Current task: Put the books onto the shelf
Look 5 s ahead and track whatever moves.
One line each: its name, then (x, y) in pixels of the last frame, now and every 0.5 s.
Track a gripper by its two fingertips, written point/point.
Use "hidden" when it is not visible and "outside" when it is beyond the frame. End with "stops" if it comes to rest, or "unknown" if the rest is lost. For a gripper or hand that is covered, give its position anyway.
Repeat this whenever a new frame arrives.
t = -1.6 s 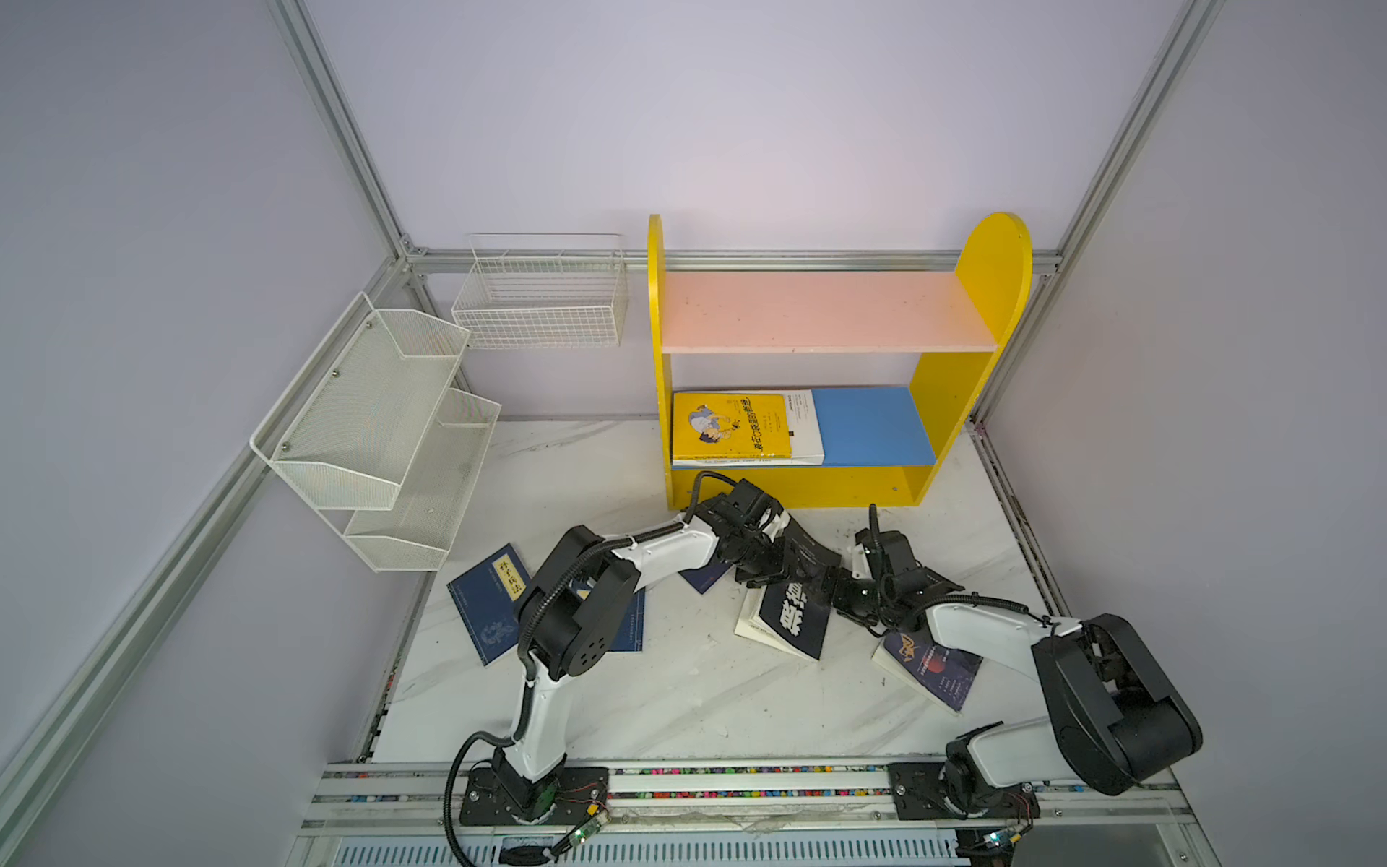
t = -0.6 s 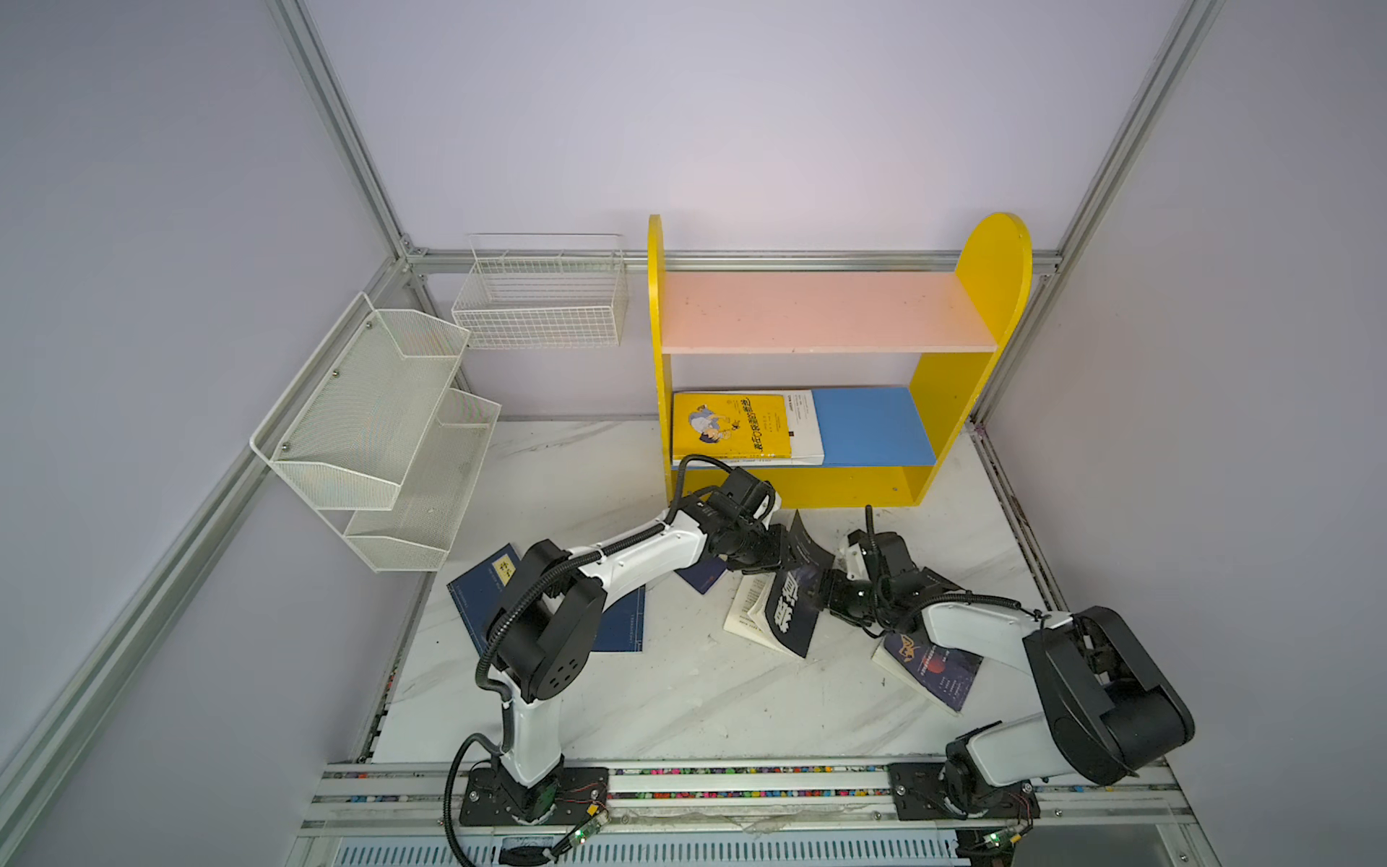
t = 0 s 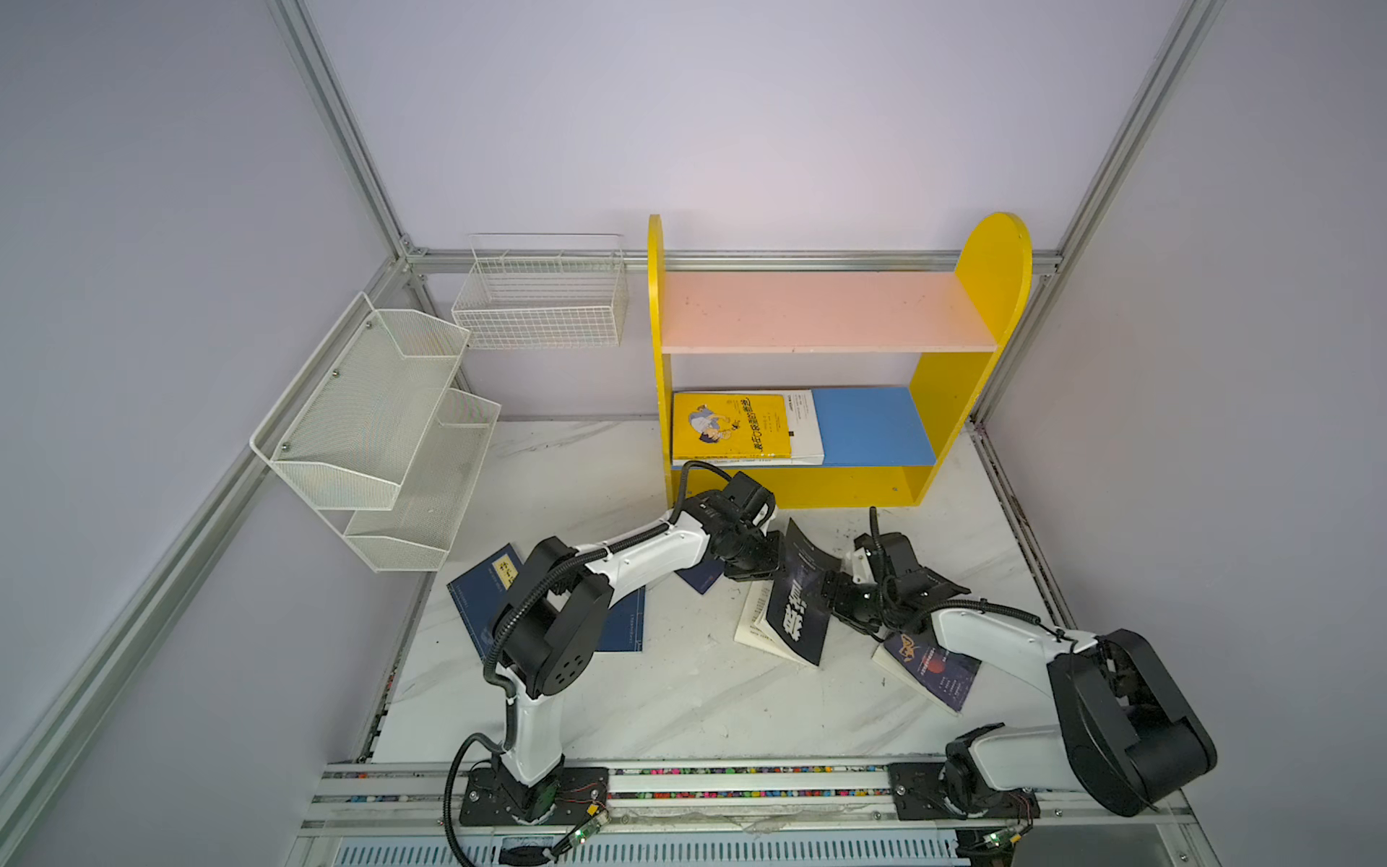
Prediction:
black book with white title: (793, 594) (779, 548) (771, 519) (775, 520) (780, 522) (799, 450) (825, 353) (808, 342) (804, 342) (800, 349) (794, 363)
robot's left gripper: (785, 574)/(789, 574) (780, 541)/(784, 540) (748, 493)/(751, 492) (761, 496)/(764, 495) (739, 508)/(752, 504) (711, 464)/(744, 449) (714, 429)/(742, 412) (725, 411)/(751, 391) (732, 394)/(752, 375) (741, 386)/(755, 369) (741, 374)/(749, 364)
robot's right gripper: (802, 595)/(832, 610) (817, 521)/(847, 542) (813, 511)/(827, 532) (807, 492)/(809, 502) (808, 495)/(809, 498) (838, 429)/(837, 433) (864, 344)/(861, 348) (847, 340)/(843, 343) (842, 341)/(837, 345) (838, 344)/(834, 348) (831, 360)/(828, 364)

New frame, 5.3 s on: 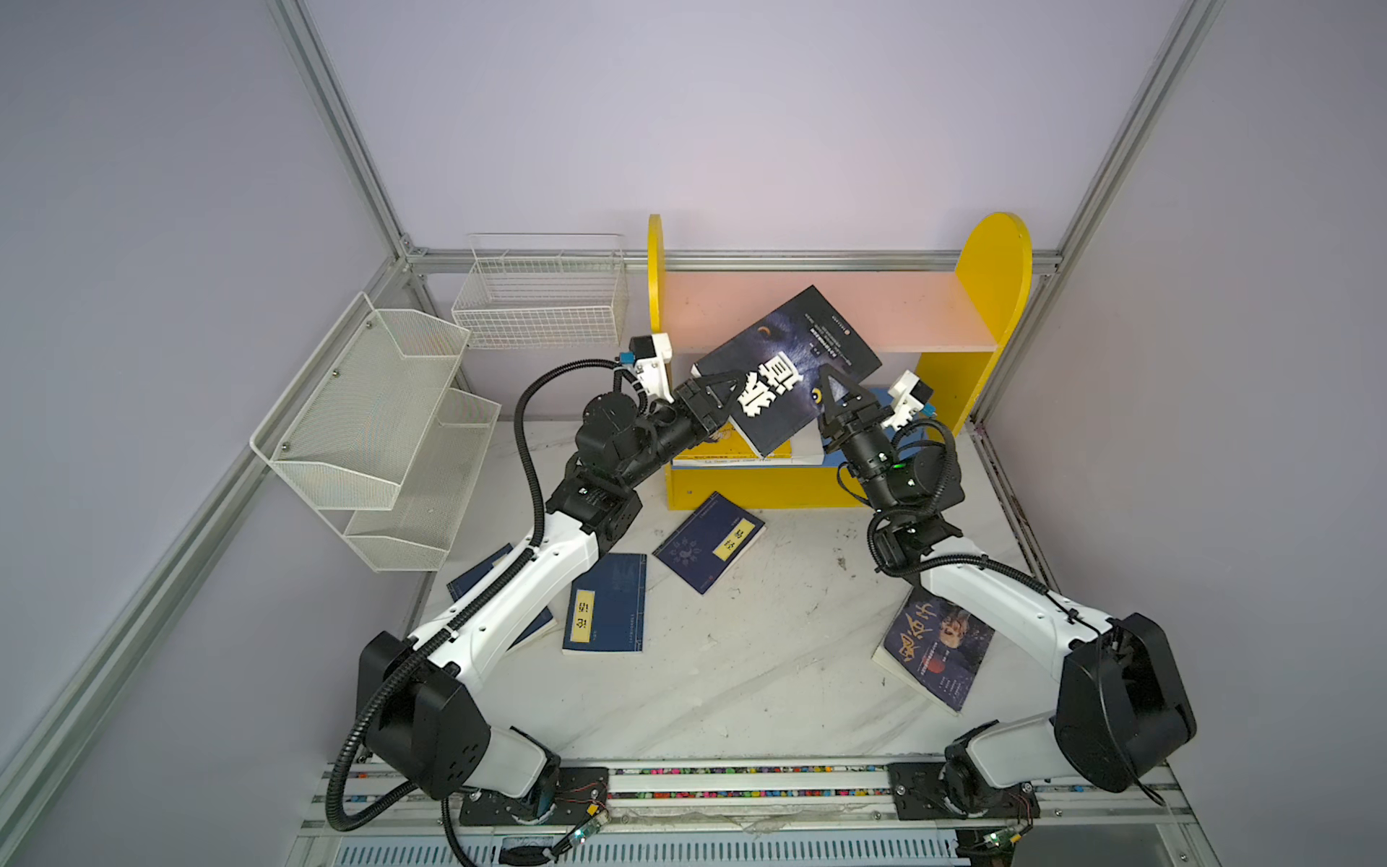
black book with white title: (787, 371) (762, 405) (747, 436) (744, 449) (751, 457) (745, 409) (728, 407) (728, 408) (728, 411) stops
robot's left gripper: (742, 379)/(745, 376) (710, 407)/(713, 404) (702, 427)/(703, 424) (705, 432)/(706, 429) (620, 445)/(650, 424) (561, 451)/(601, 427) (545, 457)/(587, 433) (548, 461)/(590, 437) (552, 465)/(593, 439) stops
robot's right gripper: (820, 369)/(817, 373) (804, 410)/(802, 431) (796, 465)/(794, 477) (799, 473)/(797, 476) (800, 477)/(800, 481) (783, 425)/(785, 428) (764, 422)/(766, 426) (762, 421)/(764, 425) (763, 427)/(768, 433) (762, 430)/(779, 441) (769, 431)/(783, 439)

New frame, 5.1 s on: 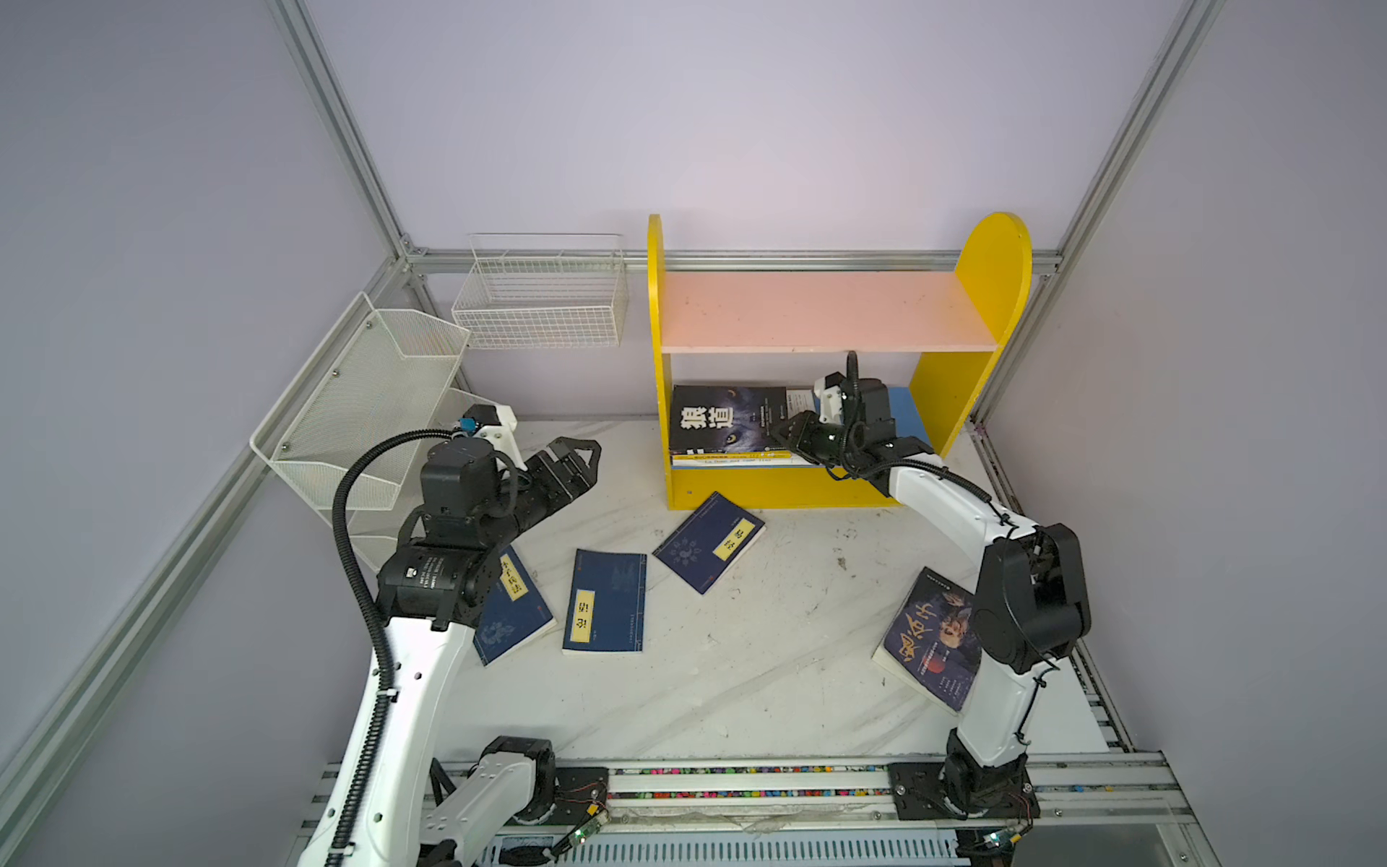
purple book with portrait: (938, 637) (938, 637) (938, 637) (938, 637) (938, 637) (938, 637) (917, 625) (869, 587) (871, 587) (859, 588) (787, 589)
robot's left gripper: (560, 472)/(598, 445) (568, 470)/(605, 444) (576, 483)/(617, 455) (706, 538)/(751, 526) (790, 563)/(835, 562) (785, 563)/(831, 563) (785, 564)/(830, 563) (773, 554)/(820, 549) (755, 539)/(801, 525) (748, 560)/(792, 543) (734, 573)/(778, 554)
robot's right gripper: (772, 430)/(782, 436) (769, 427)/(790, 438) (793, 428)/(822, 439) (882, 500)/(921, 529) (986, 547)/(1014, 596) (986, 609)/(1009, 659) (943, 609)/(958, 656) (840, 573)/(860, 610) (891, 521)/(933, 550) (883, 558)/(918, 584) (828, 558)/(862, 580)

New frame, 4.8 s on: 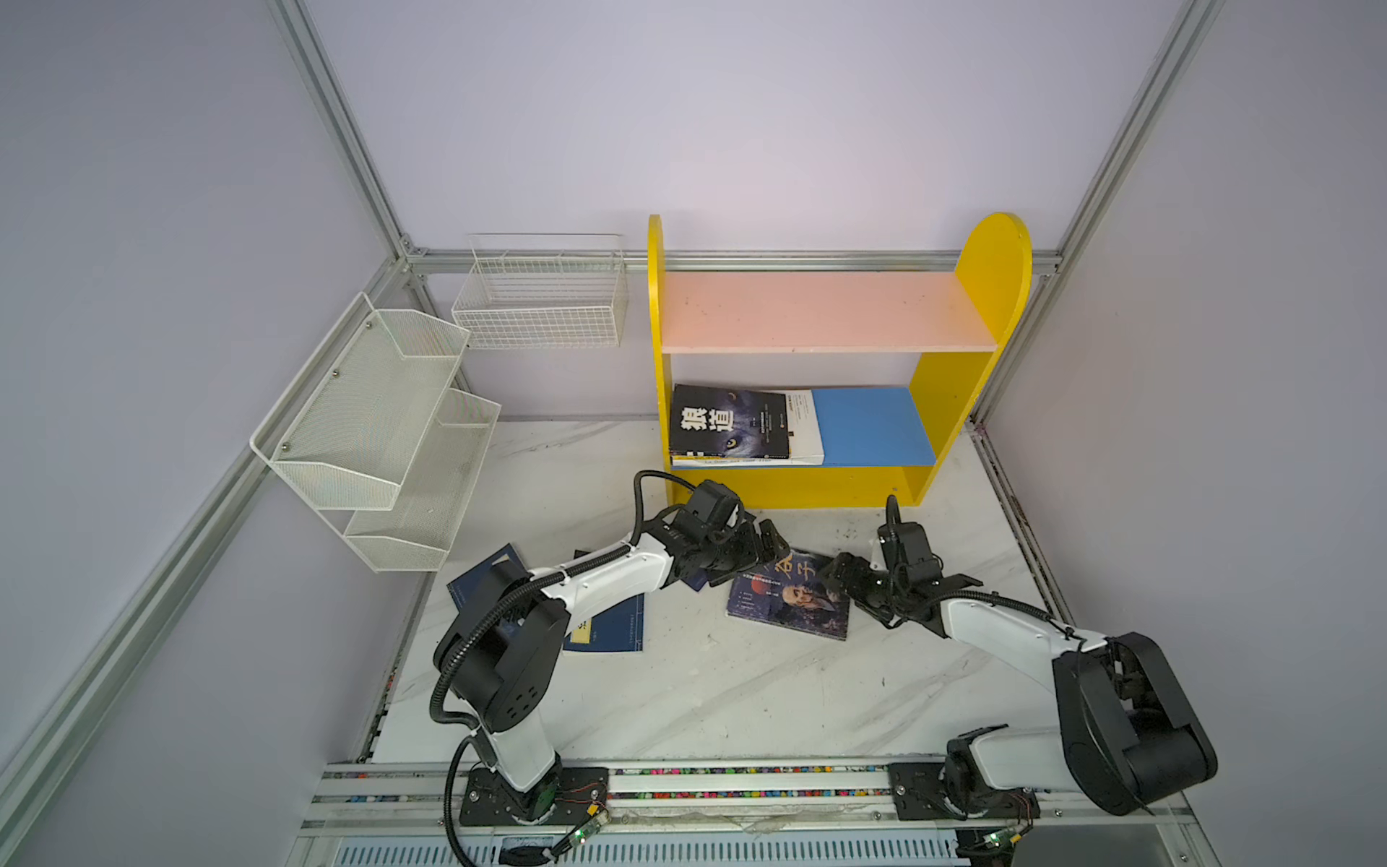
purple book with portrait: (791, 590) (780, 587) (779, 583) (785, 573) (800, 555) (793, 556) (797, 560) (803, 545) (809, 529) (814, 510) (818, 484)
robot's left gripper: (744, 567)/(788, 548) (717, 573)/(762, 557) (712, 585)/(758, 574) (732, 580)/(765, 571) (761, 536)/(775, 530) (755, 546)/(758, 544) (753, 554)/(757, 552) (754, 554)/(757, 552) (759, 513)/(763, 511) (769, 497)/(772, 495) (768, 477)/(770, 476)
robot's right gripper: (825, 573)/(858, 595) (816, 571)/(847, 591) (806, 572)/(837, 590) (811, 555)/(839, 569) (811, 543)/(836, 554) (811, 544)/(836, 555) (803, 543)/(839, 562) (833, 565)/(858, 594) (832, 581)/(834, 615) (850, 538)/(836, 568) (857, 503)/(845, 515)

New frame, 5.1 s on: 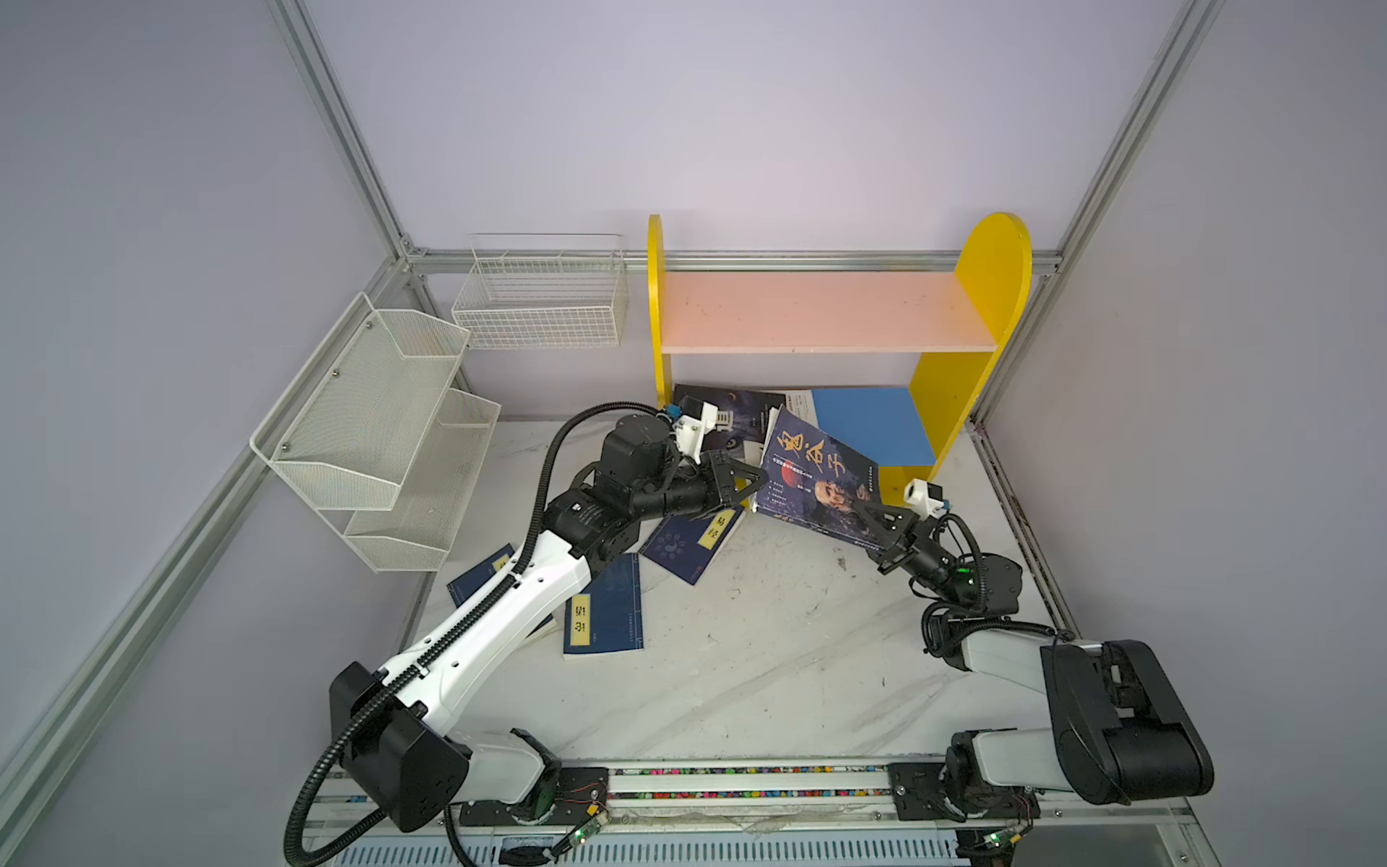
purple book with portrait: (819, 479) (810, 478) (801, 477) (794, 472) (788, 467) (778, 463) (773, 458) (761, 418) (736, 409) stops
robot's left gripper: (765, 479)/(768, 477) (705, 485)/(747, 468) (720, 494)/(760, 478) (739, 491)/(765, 478) (749, 469)/(752, 467) (737, 465)/(740, 463) (717, 472)/(739, 454) (623, 451)/(658, 426) (614, 466)/(650, 439) stops
robot's right gripper: (856, 502)/(848, 510) (849, 481)/(845, 487) (843, 478)/(839, 484) (841, 473)/(835, 480) (839, 465)/(830, 479) (832, 473)/(829, 486) (832, 468)/(831, 473) (825, 423)/(825, 428) (774, 414)/(776, 419) stops

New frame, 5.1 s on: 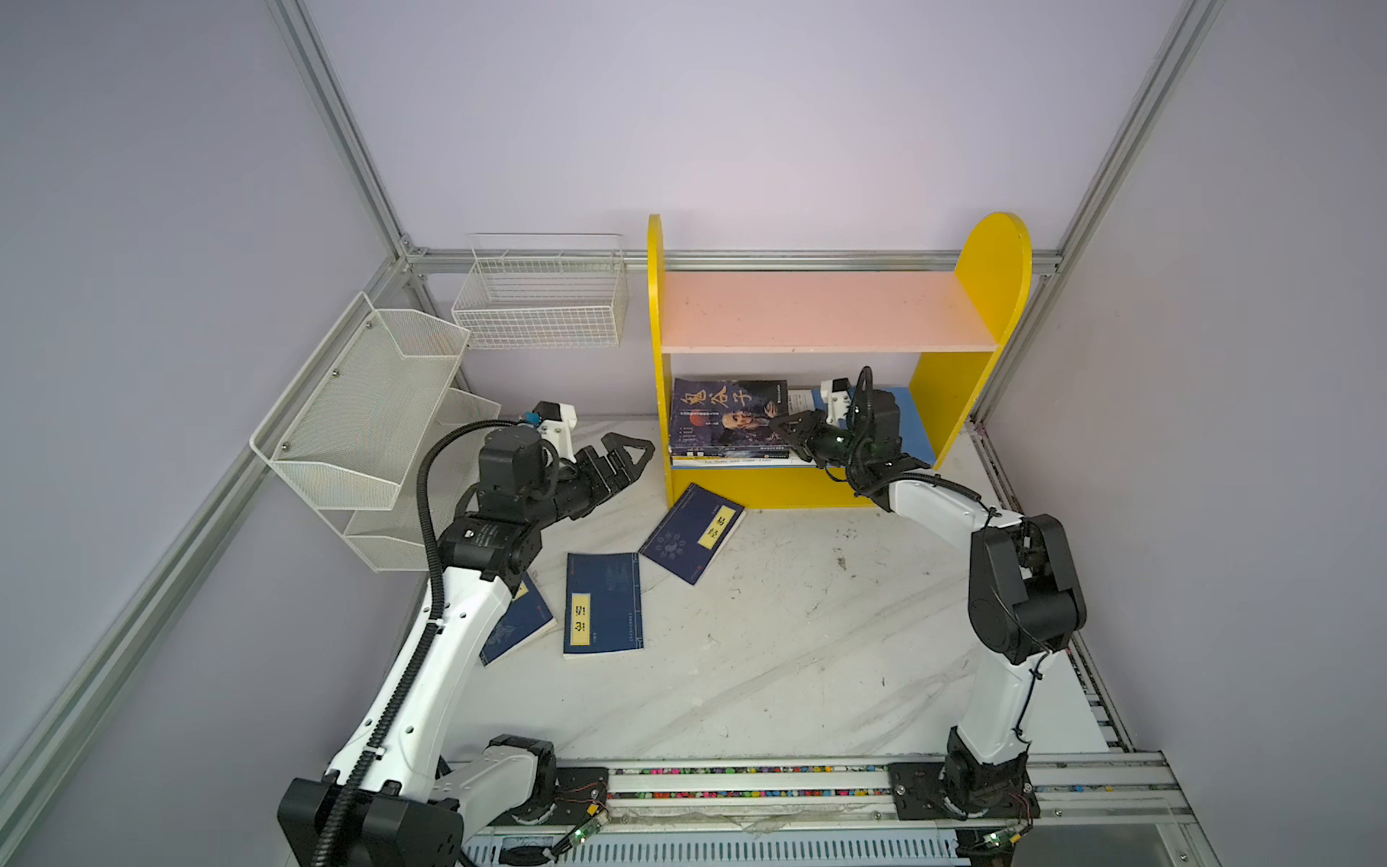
blue book with yellow label: (605, 600) (605, 600) (605, 600) (605, 600) (605, 600) (605, 600) (605, 601) (631, 590) (656, 578) (670, 572) (659, 592)
navy book with yellow label: (693, 533) (693, 533) (693, 533) (693, 533) (693, 533) (693, 533) (693, 533) (699, 531) (709, 523) (722, 514) (732, 516)
robot's left gripper: (617, 473)/(652, 446) (618, 479)/(653, 452) (619, 481)/(653, 454) (621, 490)/(655, 462) (611, 504)/(647, 474) (563, 588)/(606, 551) (563, 619)/(607, 584) (584, 616)/(627, 584) (647, 611)/(695, 593) (641, 615)/(687, 592) (626, 620)/(667, 591)
robot's right gripper: (770, 422)/(774, 429) (764, 417)/(779, 429) (773, 419)/(794, 429) (779, 427)/(792, 433) (776, 425)/(801, 437) (796, 486)/(827, 501) (744, 558)/(778, 564) (729, 574)/(761, 577) (713, 583)/(743, 585) (687, 569)/(715, 566) (674, 625)/(698, 617)

